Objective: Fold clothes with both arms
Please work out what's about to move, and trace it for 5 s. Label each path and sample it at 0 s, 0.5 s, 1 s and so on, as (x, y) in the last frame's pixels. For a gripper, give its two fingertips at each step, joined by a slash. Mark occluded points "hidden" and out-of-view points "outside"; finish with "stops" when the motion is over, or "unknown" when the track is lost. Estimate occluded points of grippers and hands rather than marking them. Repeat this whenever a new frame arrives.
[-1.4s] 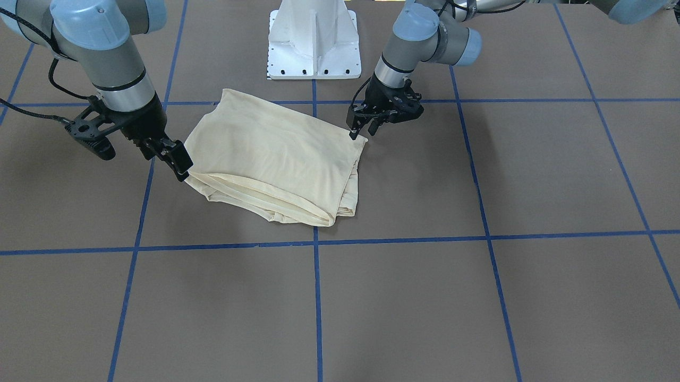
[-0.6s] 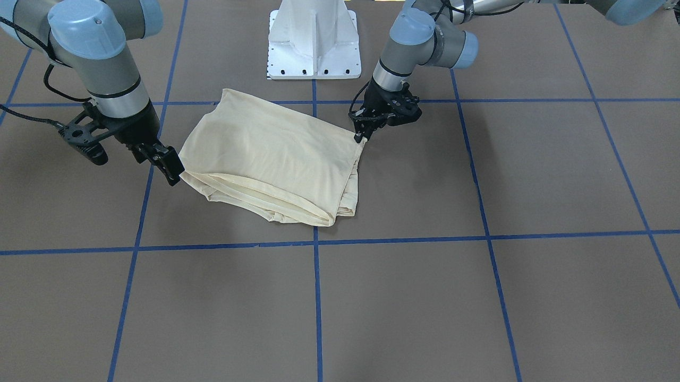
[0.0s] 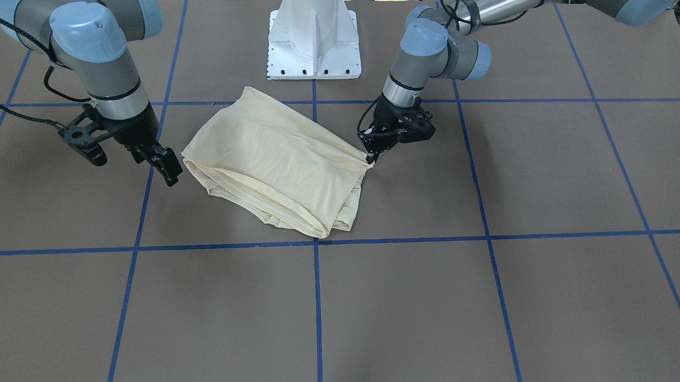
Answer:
cream folded shirt: (278, 164) (298, 188) (317, 212) (327, 224) stops
robot's left gripper: (370, 164)/(369, 164) (384, 250)/(384, 251) (406, 289)/(393, 293) (449, 251)/(429, 254) (459, 233)/(439, 234) (458, 230)/(438, 231) (458, 230)/(437, 231) (459, 230)/(439, 231) (463, 229)/(443, 231) (463, 229)/(442, 231) (444, 218)/(425, 220)
robot's right gripper: (173, 183)/(144, 162) (200, 168)/(172, 149) (250, 141)/(225, 124) (272, 124)/(257, 105) (277, 143)/(272, 123) (278, 152)/(275, 130) (282, 149)/(278, 128) (283, 148)/(279, 132) (281, 151)/(281, 150) (281, 149)/(281, 149) (276, 139)/(276, 138)

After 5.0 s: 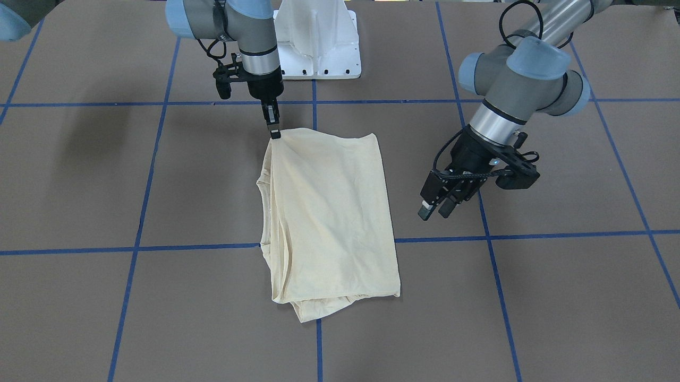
robot's left gripper: (441, 216)/(422, 218) (403, 163)/(387, 165) (379, 132)/(365, 135) (376, 130)/(363, 133) (372, 130)/(361, 133) (370, 130)/(360, 133) (368, 132)/(365, 133) (362, 127)/(362, 127) (354, 110)/(354, 110) (364, 137)/(364, 137) (379, 194)/(378, 194)
robot's right gripper: (276, 138)/(276, 138) (274, 133)/(274, 133) (274, 134)/(274, 133) (274, 134)/(274, 133) (273, 134)/(273, 134) (273, 134)/(273, 134) (273, 134)/(273, 134) (271, 134)/(271, 133) (260, 119)/(260, 119) (256, 141)/(255, 141) (262, 199)/(262, 198)

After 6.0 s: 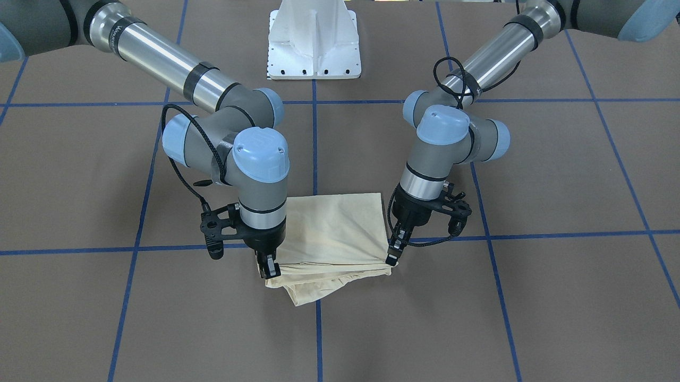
robot's left gripper: (390, 264)/(390, 264) (388, 276)/(388, 276) (403, 288)/(402, 290) (437, 282)/(424, 300) (502, 240)/(475, 245) (612, 193)/(575, 183) outside/(648, 150) outside outside outside outside
robot's right gripper: (265, 274)/(265, 273) (265, 289)/(265, 287) (263, 311)/(258, 295) (218, 341)/(201, 303) (109, 325)/(80, 296) outside outside outside outside outside outside

